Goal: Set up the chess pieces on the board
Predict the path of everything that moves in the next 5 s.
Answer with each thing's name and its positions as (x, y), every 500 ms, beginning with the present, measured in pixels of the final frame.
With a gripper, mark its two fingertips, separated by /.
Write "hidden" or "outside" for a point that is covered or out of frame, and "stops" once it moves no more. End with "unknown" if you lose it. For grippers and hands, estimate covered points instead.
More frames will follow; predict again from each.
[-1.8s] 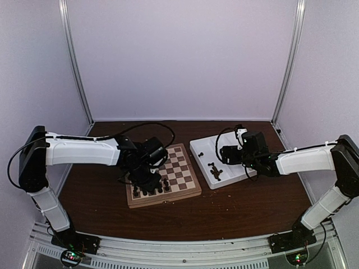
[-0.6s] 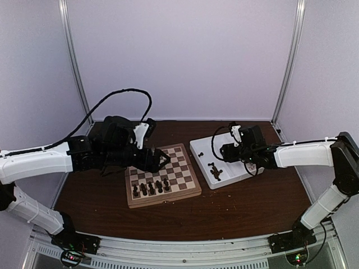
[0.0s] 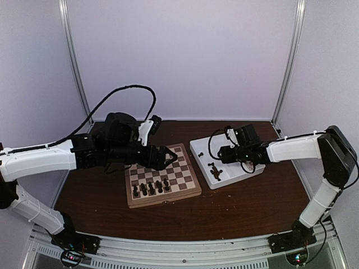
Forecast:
robot's right gripper: (218, 155)/(228, 153) (212, 161)/(220, 159) (210, 166)/(218, 164) (210, 164)/(218, 162) (211, 168)/(218, 166) (211, 169)/(216, 168) (214, 168)/(217, 167) (216, 160)/(219, 159) (211, 162)/(217, 160) (205, 165)/(212, 162) (205, 166)/(211, 163)

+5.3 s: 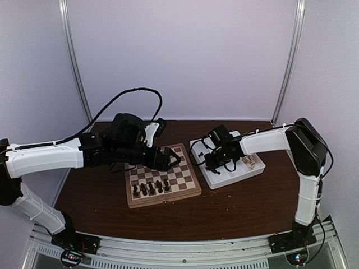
robot's left gripper: (162, 154)/(180, 160) (162, 154)/(180, 160) (162, 155)/(180, 160) (162, 155)/(180, 160) (162, 155)/(180, 160) (162, 155)/(180, 161) (162, 155)/(180, 161) (162, 155)/(179, 160) (161, 154)/(179, 160) (157, 153)/(174, 160) (152, 150)/(168, 159)
robot's right gripper: (207, 164)/(210, 163) (211, 163)/(214, 162) (215, 160)/(218, 159) (216, 164)/(220, 164) (215, 165)/(220, 165) (216, 165)/(220, 165) (217, 163)/(222, 163) (216, 163)/(221, 163) (219, 162)/(224, 162) (224, 156)/(229, 158) (222, 158)/(227, 161)

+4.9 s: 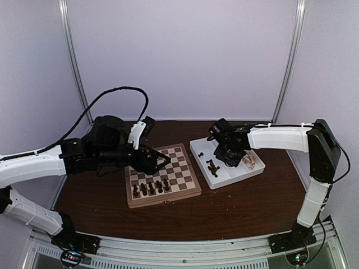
tall dark chess piece: (213, 166) (213, 166) (213, 166) hidden hidden (225, 171) stops
robot's left gripper: (153, 151)/(170, 160) (143, 148)/(160, 161) (142, 150)/(158, 164) (142, 151)/(159, 165) (143, 151)/(159, 165) (142, 151)/(159, 165) (144, 148)/(160, 162) (143, 149)/(160, 163) (145, 147)/(162, 160) (145, 147)/(163, 159) (147, 144)/(165, 155)
robot's right gripper: (222, 157)/(228, 160) (218, 162)/(223, 166) (217, 163)/(222, 167) (217, 165)/(222, 169) (215, 165)/(220, 169) (218, 167)/(218, 167) (216, 159)/(218, 160) (208, 150)/(214, 148) (209, 159)/(213, 153) (209, 165)/(212, 160) (210, 167)/(212, 162)

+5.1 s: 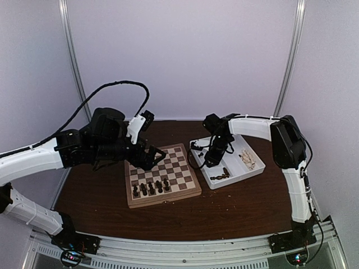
dark chess pawn: hidden hidden (211, 156) (205, 148) (197, 147) (192, 153) (190, 154) (189, 155) (189, 155) (186, 159) (182, 166)
robot's left gripper: (147, 144)/(165, 155) (147, 144)/(165, 155) (149, 146)/(168, 156) (157, 149)/(171, 148) (181, 150)/(191, 145) (186, 148)/(193, 143) (187, 151)/(193, 147) (191, 156)/(194, 154) (192, 156)/(193, 155) (185, 160)/(187, 159) (182, 165)/(183, 166)
robot's right gripper: (209, 166)/(212, 162) (211, 166)/(212, 164) (213, 155)/(215, 153) (205, 146)/(207, 145) (196, 150)/(197, 149) (191, 156)/(192, 155) (190, 157)/(192, 155) (191, 159)/(192, 157) (191, 159)/(193, 157) (192, 161)/(197, 154) (206, 149)/(214, 145)

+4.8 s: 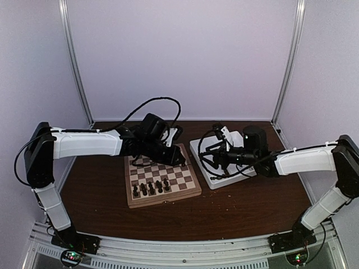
dark chess pawn: (183, 164) (182, 169) (178, 173) (175, 178) stops
robot's left gripper: (183, 161)/(184, 162) (181, 166)/(183, 166) (179, 170)/(180, 171) (176, 176)/(177, 177) stops
robot's right gripper: (199, 156)/(206, 150) (208, 147)/(221, 142) stops

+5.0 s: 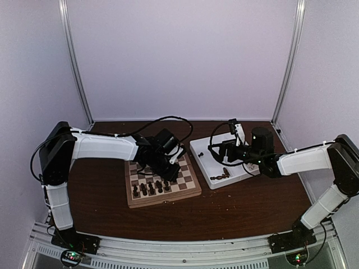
robot's left gripper: (175, 177)/(177, 178) (175, 177)/(176, 178) (175, 177)/(176, 178) (173, 178)/(175, 179) (172, 178)/(176, 180) (174, 167)/(179, 170) (163, 148)/(170, 152) (151, 141)/(160, 146) (146, 145)/(155, 150) (137, 143)/(147, 149) (134, 147)/(144, 153)
robot's right gripper: (209, 147)/(222, 143) (208, 147)/(222, 143) (208, 147)/(222, 143) (208, 147)/(222, 143) (208, 148)/(222, 144) (208, 147)/(221, 144) (209, 148)/(218, 148) (206, 142)/(217, 148) (209, 143)/(221, 151) (203, 148)/(215, 155) (200, 148)/(209, 154)

